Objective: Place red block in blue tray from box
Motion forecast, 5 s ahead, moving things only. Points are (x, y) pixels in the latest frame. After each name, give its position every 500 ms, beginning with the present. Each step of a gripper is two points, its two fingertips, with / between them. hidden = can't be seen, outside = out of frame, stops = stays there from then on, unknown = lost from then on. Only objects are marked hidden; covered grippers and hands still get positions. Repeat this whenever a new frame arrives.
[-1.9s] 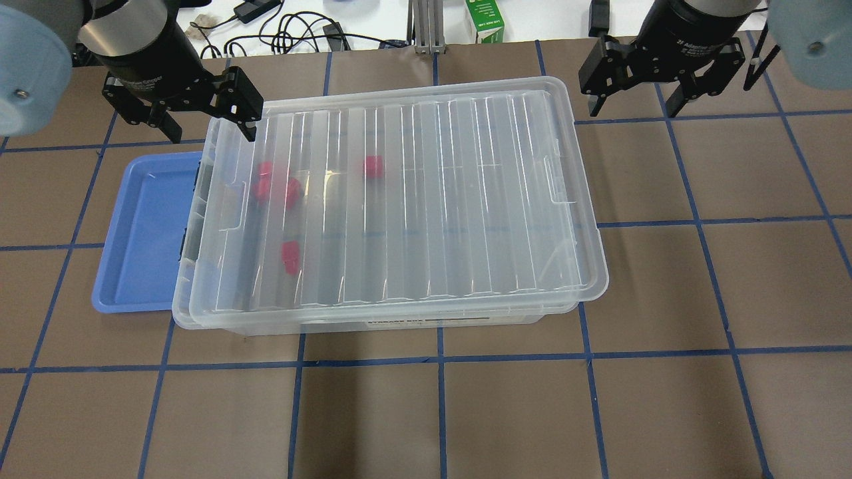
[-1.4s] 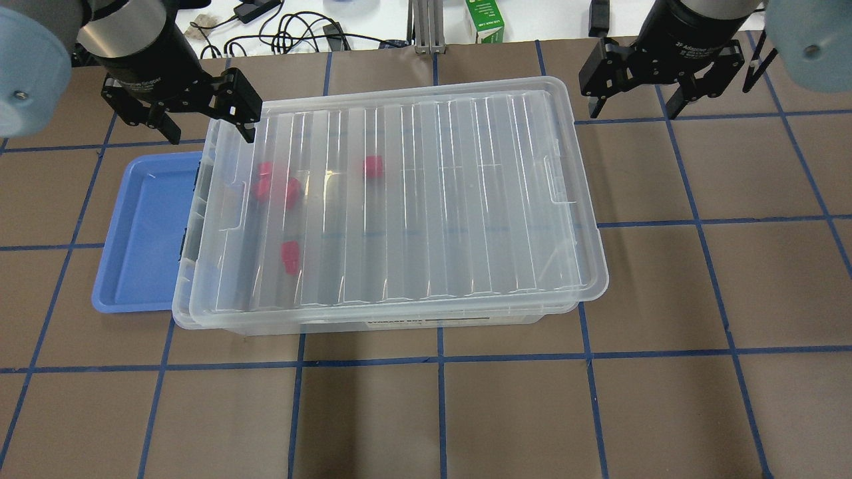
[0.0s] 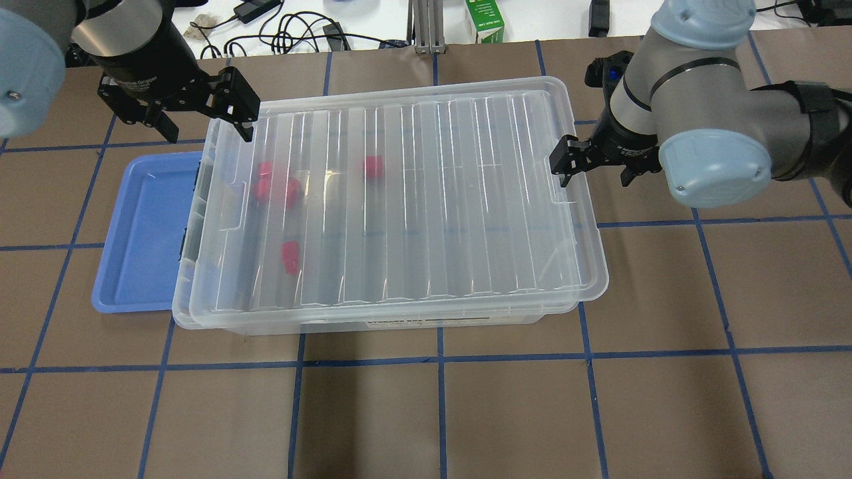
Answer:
clear plastic box lid: (395, 196) (404, 195) (415, 194) (439, 193) (464, 191) (485, 190) (515, 187) (523, 186) (525, 186) (532, 186) (532, 186)
robot's left gripper: (179, 138)/(247, 136) (174, 132)/(244, 130) (173, 130)/(242, 128) (172, 130)/(242, 128) (174, 135)/(244, 133) (174, 137)/(243, 136) (187, 154)/(253, 153) (211, 181)/(270, 176) (234, 206)/(288, 198) (244, 220)/(295, 212) (253, 242)/(303, 234)
robot's right gripper: (566, 180)/(622, 180) (573, 184)/(628, 182) (591, 180)/(648, 174) (612, 179)/(670, 170) (638, 177)/(697, 168) (666, 174)/(728, 165) (687, 172)/(749, 163) (697, 171)/(760, 162) (701, 172)/(765, 162) (709, 171)/(774, 162) (697, 143)/(762, 136)

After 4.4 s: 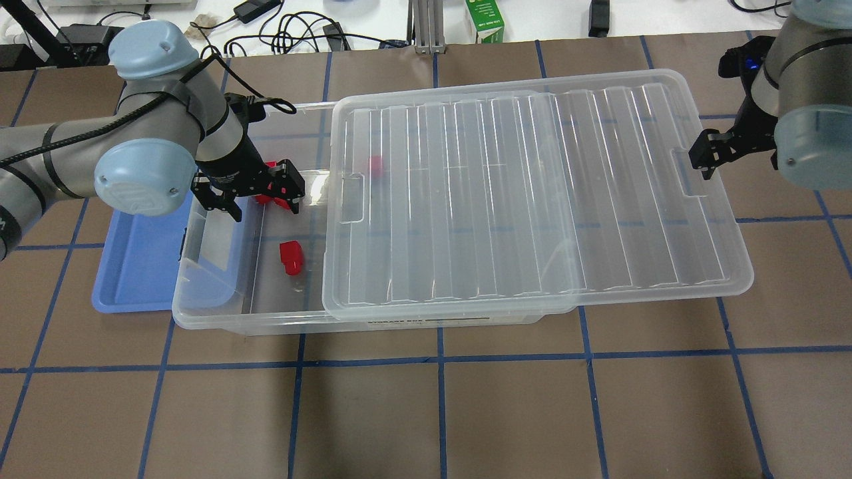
red block: (292, 257) (292, 257) (292, 257) (292, 257) (292, 257) (285, 244) (273, 223) (207, 198) (149, 186) (132, 212) (140, 221)
robot's left gripper: (242, 217)/(294, 209) (252, 240)/(302, 232) (261, 251)/(309, 243) (265, 260)/(312, 252) (274, 259)/(311, 252) (284, 255)/(301, 252) (270, 230)/(288, 226) (229, 184)/(250, 181) (127, 187)/(147, 183) (120, 212)/(137, 210) (142, 228)/(158, 226)
robot's right gripper: (709, 172)/(773, 163) (702, 150)/(767, 142) (657, 116)/(726, 115) (573, 126)/(643, 128) (565, 131)/(636, 132) (565, 133)/(636, 134) (566, 134)/(636, 135) (565, 134)/(635, 135) (575, 131)/(645, 132) (659, 121)/(729, 120) (733, 136)/(796, 128)

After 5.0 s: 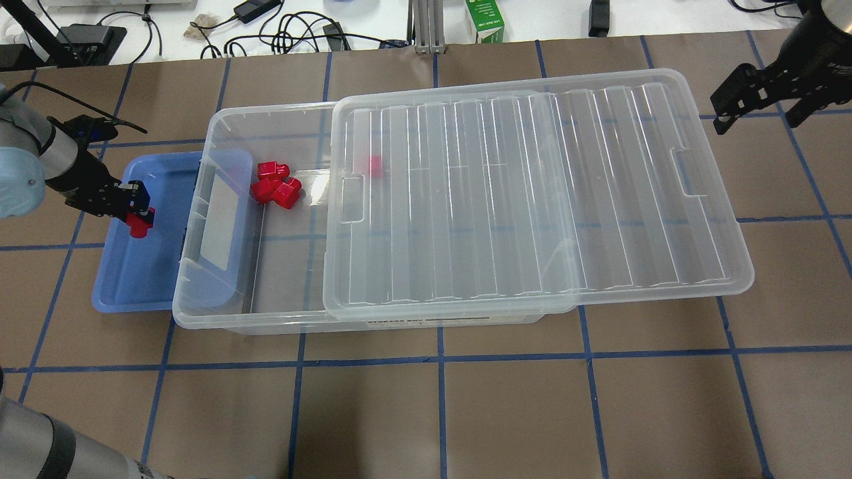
clear plastic box lid: (532, 186) (532, 186) (515, 188) (494, 189) (471, 191) (428, 193) (392, 196) stops
red block: (140, 221) (158, 232) stops
robot's left gripper: (142, 228)/(158, 226) (129, 227)/(163, 222) (86, 181)/(136, 172) (148, 140)/(211, 137) (158, 139)/(224, 138) (159, 148)/(227, 147) (152, 143)/(222, 143) (150, 144)/(220, 144) (156, 142)/(225, 142) (149, 142)/(220, 142) (146, 141)/(217, 140)
robot's right gripper: (733, 135)/(796, 128) (748, 157)/(808, 150) (739, 173)/(798, 168) (711, 185)/(766, 183) (660, 183)/(716, 183) (606, 184)/(662, 184) (589, 177)/(647, 177) (572, 119)/(638, 119) (563, 119)/(636, 120) stops

